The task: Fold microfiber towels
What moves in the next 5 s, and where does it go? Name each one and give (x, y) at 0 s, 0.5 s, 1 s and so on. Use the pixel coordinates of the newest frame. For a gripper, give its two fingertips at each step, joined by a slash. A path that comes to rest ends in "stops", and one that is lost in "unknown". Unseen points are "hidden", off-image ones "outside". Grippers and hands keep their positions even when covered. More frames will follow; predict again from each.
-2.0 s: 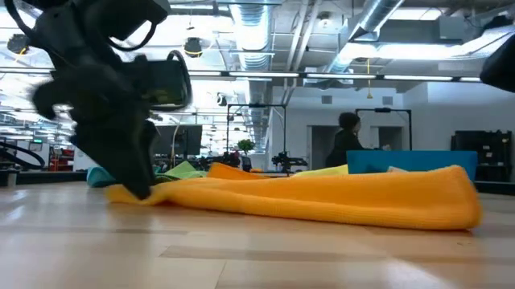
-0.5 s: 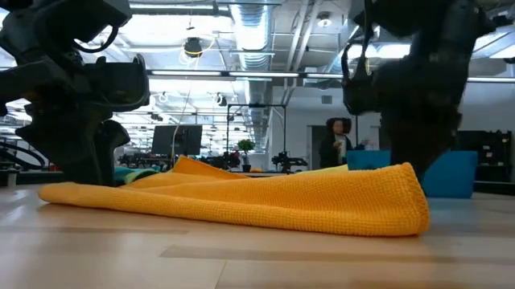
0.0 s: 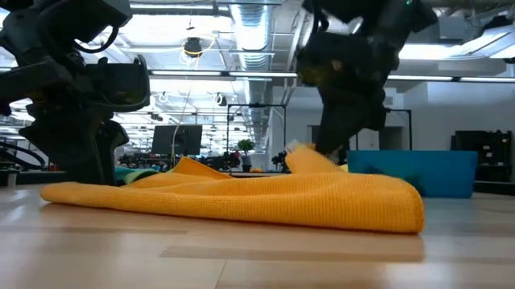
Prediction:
orange microfiber towel: (257, 197) (259, 197) (259, 197) (260, 199) (273, 186) (268, 193) (259, 204) stops
robot's left gripper: (112, 198)/(100, 196) (110, 198)/(98, 197) (110, 198)/(97, 197) (110, 198)/(98, 197) (113, 197)/(102, 196) (113, 197)/(103, 196) (113, 197)/(102, 196) (113, 197)/(103, 196) (159, 122)/(158, 109) (107, 165)/(79, 167) (107, 207)/(85, 220)
robot's right gripper: (322, 155)/(325, 157) (346, 136)/(348, 143) (350, 170)/(345, 170) (349, 206)/(343, 205) (369, 121)/(368, 124) (414, 156)/(403, 162) (375, 202)/(370, 204) (414, 150)/(413, 151) (392, 67)/(385, 89) (380, 114)/(359, 140) (475, 249)/(428, 245)

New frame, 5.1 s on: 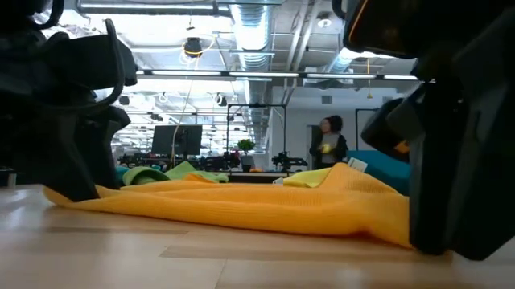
orange microfiber towel: (262, 204) (264, 201) (264, 207) (264, 207) (264, 207) (263, 207) (262, 208) (254, 206) (278, 104) (286, 109) (274, 84)
robot's left gripper: (105, 209)/(81, 220) (109, 199)/(81, 201) (99, 197)/(68, 193) (86, 160)/(39, 163) (63, 198)/(12, 210) (62, 198)/(8, 212) (59, 216)/(12, 232) (38, 221)/(36, 222) (136, 35)/(136, 35) (203, 54)/(203, 54) (118, 4)/(118, 4)
robot's right gripper: (463, 269)/(423, 260) (462, 160)/(429, 164) (460, 199)/(426, 195) (470, 205)/(434, 200) (487, 180)/(444, 182) (480, 193)/(440, 188) (506, 237)/(460, 222) (494, 236)/(490, 235) (447, 22)/(446, 22) (382, 38)/(382, 38) outside

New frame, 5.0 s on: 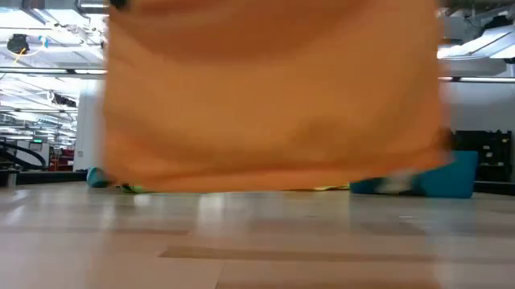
orange microfiber towel: (274, 84) (266, 136) (267, 196) (259, 203) (251, 210) (251, 211) (251, 212) (253, 212) (253, 212) (254, 214) (255, 217)
robot's left gripper: (118, 4)/(118, 4) outside (106, 161)/(104, 161) (140, 148)/(132, 141) (165, 62)/(163, 54) (56, 178)/(44, 174) (22, 206)/(8, 204) (152, 77)/(150, 73) (156, 149)/(156, 149) (143, 201)/(143, 201) (133, 191)/(133, 191)
robot's right gripper: outside outside/(493, 0) (382, 123)/(383, 125) (360, 130)/(366, 131) (381, 92)/(379, 102) (449, 185)/(444, 188) (503, 234)/(492, 232) (390, 122)/(390, 124) (362, 192)/(366, 191) (365, 203)/(369, 203) (396, 199)/(399, 198)

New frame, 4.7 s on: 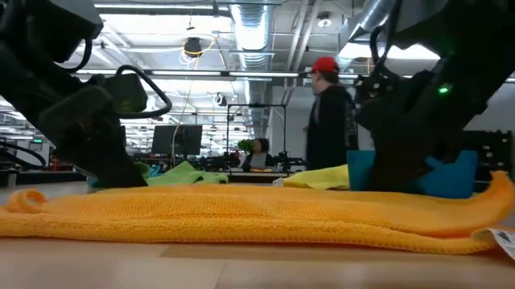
orange microfiber towel: (254, 215) (256, 218) (257, 219) (257, 219) (265, 219) (240, 217) (219, 217) (224, 218) (250, 224) (269, 228) (258, 224)
robot's left gripper: (139, 205)/(139, 205) (143, 161)/(143, 161) (66, 120)/(66, 120) (20, 170)/(20, 170) outside (45, 189)/(45, 189) (139, 99)/(139, 99) (189, 168)/(189, 168) (237, 192)/(237, 192) (297, 85)/(297, 85) (164, 163)/(164, 163)
robot's right gripper: (375, 204)/(379, 203) (402, 185)/(405, 184) (438, 150)/(437, 152) (441, 142)/(440, 146) (440, 143)/(440, 147) (330, 129)/(333, 132) (284, 122)/(288, 126) (309, 40)/(312, 50) (346, 3)/(347, 17) (370, 41)/(372, 53) (368, 45)/(370, 56)

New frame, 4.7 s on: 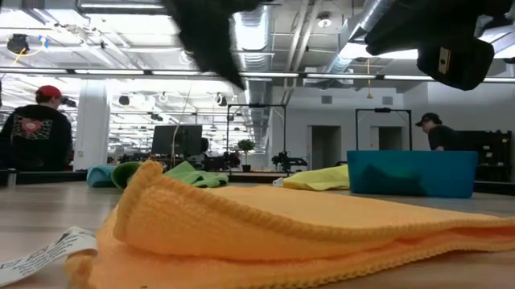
orange microfiber towel: (269, 228) (250, 221) (232, 213) (228, 212) stops
robot's left gripper: (238, 94)/(238, 94) (154, 184)/(154, 184) (194, 180)/(194, 180) (198, 109)/(198, 109) (161, 161)/(161, 161) (149, 209)/(149, 209) (146, 212)/(146, 212) (147, 187)/(147, 187) (144, 190)/(144, 190) (139, 194)/(139, 194) (138, 193)/(138, 193)
robot's right gripper: (369, 42)/(371, 53) (367, 47)/(369, 57) (347, 58)/(351, 67) (337, 130)/(340, 135) (323, 177)/(325, 182) (350, 194)/(350, 194) (362, 169)/(362, 170) (453, 119)/(405, 116) (484, 213)/(376, 163) (430, 270)/(374, 233) (398, 244)/(394, 242)

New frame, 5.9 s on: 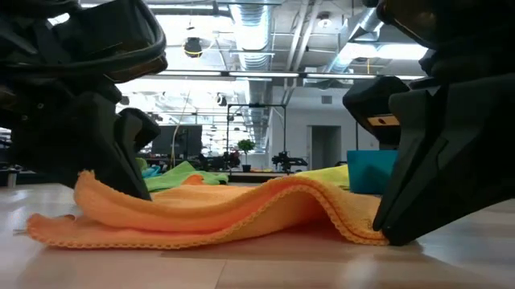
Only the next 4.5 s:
orange microfiber towel: (222, 211) (221, 192) (226, 179) (245, 185) (266, 183) (272, 185) (282, 183) (277, 184) (274, 185) (271, 187)
robot's left gripper: (139, 232)/(139, 232) (126, 244)/(126, 244) (138, 175)/(138, 175) (153, 104)/(153, 104) (158, 106)/(158, 106) (207, 114)/(207, 114) (204, 200)/(204, 200) (202, 205)/(202, 205) (203, 157)/(203, 157) (214, 118)/(214, 118)
robot's right gripper: (402, 243)/(397, 240) (352, 111)/(351, 111) (316, 136)/(315, 136) (312, 148)/(312, 148) (315, 148)/(315, 147) (321, 157)/(321, 156) (334, 161)/(334, 161) (337, 178)/(337, 177) (337, 181)/(337, 180) (324, 175)/(324, 174)

